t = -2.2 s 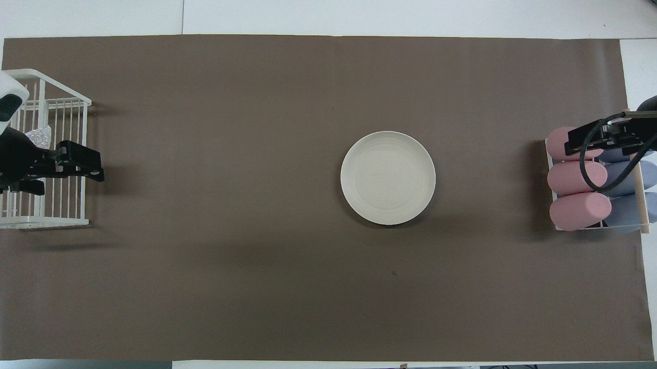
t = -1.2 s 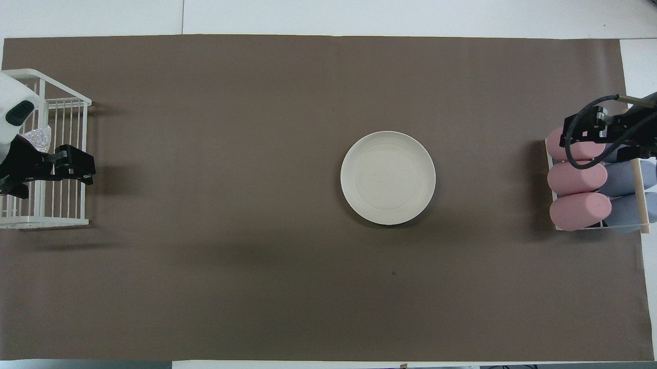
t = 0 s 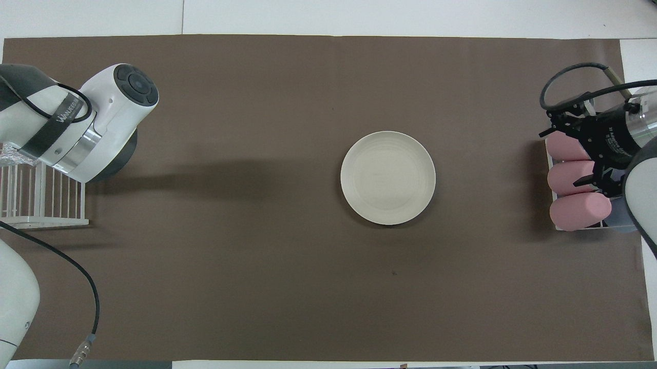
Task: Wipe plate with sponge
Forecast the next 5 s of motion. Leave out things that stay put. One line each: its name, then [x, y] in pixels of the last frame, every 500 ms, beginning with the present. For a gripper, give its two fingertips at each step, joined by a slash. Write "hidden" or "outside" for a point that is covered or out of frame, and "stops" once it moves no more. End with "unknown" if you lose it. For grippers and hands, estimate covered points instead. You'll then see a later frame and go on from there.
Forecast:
silver mesh sponge: [30, 145] [30, 145] [38, 150] [78, 169] [146, 173] [198, 192] [229, 204] [249, 208] [252, 214] [251, 219] [252, 222]
robot's left gripper: [67, 158]/[14, 145] [46, 154]/[27, 150] [38, 149]/[35, 149] [79, 155]/[76, 155] [113, 155]/[111, 156] [183, 195]/[183, 196] [213, 202]/[213, 203] [231, 208]/[231, 209] [233, 213]/[233, 213] [234, 216]/[234, 216] [234, 218]/[234, 220]
robot's right gripper: [577, 179]/[544, 134] [530, 189]/[514, 139] [515, 201]/[497, 150] [447, 210]/[439, 156] [371, 222]/[372, 167] [331, 225]/[336, 173] [309, 233]/[312, 182] [279, 241]/[282, 189] [276, 241]/[277, 206] [276, 226]/[276, 219] [277, 224]/[277, 219]

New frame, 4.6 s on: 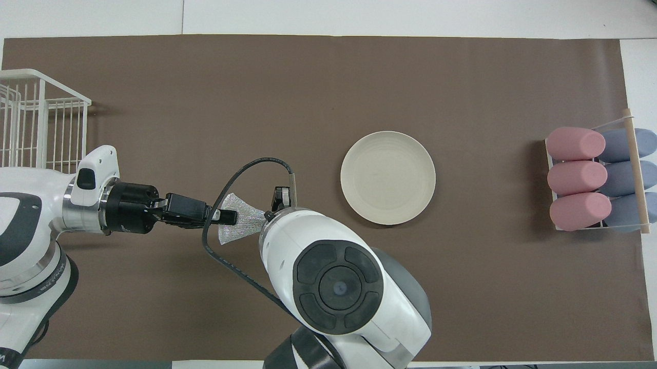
silver mesh sponge: [251, 219] [252, 222] [304, 211] [355, 199] [379, 195] [390, 192] [392, 192] [386, 195] [408, 185] [385, 199] [372, 193]
robot's left gripper: [234, 216]/[234, 217] [233, 219]/[234, 222] [214, 222]/[211, 231] [182, 208]/[163, 219] [161, 215]/[126, 219] [157, 216]/[120, 218] [156, 214]/[120, 217] stops
robot's right gripper: [276, 225]/[277, 219] [278, 224]/[278, 219] [299, 222]/[298, 217] [380, 184]/[378, 180] [391, 184]/[389, 181] [401, 180]/[399, 177] [411, 177]/[409, 174] [387, 186]/[385, 183] [420, 174]/[418, 171] [396, 185]/[394, 182] [384, 185]/[382, 182]

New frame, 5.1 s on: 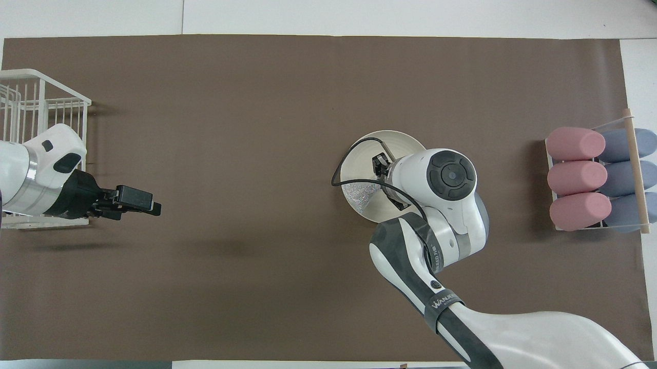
silver mesh sponge: [370, 192] [324, 191] [260, 225] [246, 230] [245, 230] [247, 227] [249, 224] [244, 218] [219, 205] [170, 214] hidden
robot's left gripper: [156, 209]/[119, 214] [169, 204]/[136, 214] [197, 185]/[187, 210] [223, 191]/[213, 218] [238, 197]/[228, 222] [239, 213]/[238, 216] [238, 213]/[238, 215] [233, 207]/[233, 209] [207, 187]/[206, 189] [166, 197]/[163, 198] [71, 185]/[67, 185]
robot's right gripper: [376, 182]/[374, 178] [332, 187]/[331, 183] [281, 222]/[280, 217] [271, 224]/[270, 220] [271, 224]/[270, 219] [271, 224]/[270, 219] [291, 222]/[284, 196] [386, 193]/[357, 163] [533, 158]/[488, 141] [598, 162]/[548, 158] [611, 177]/[558, 174]

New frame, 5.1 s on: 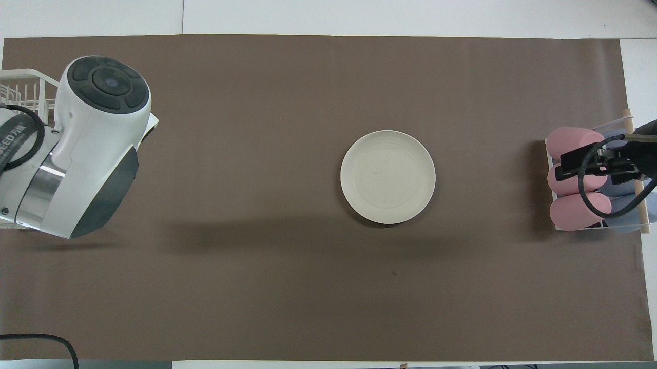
robot's left gripper: [46, 177]/[42, 176] outside [14, 146]/[10, 145] [22, 144]/[19, 144] [42, 145]/[7, 143] [65, 143]/[11, 144] [84, 140]/[28, 154] [82, 169]/[24, 186] [99, 182]/[44, 191] [102, 172]/[48, 180] [103, 170]/[46, 176]
robot's right gripper: [614, 178]/[559, 175] [629, 175]/[574, 172] stops

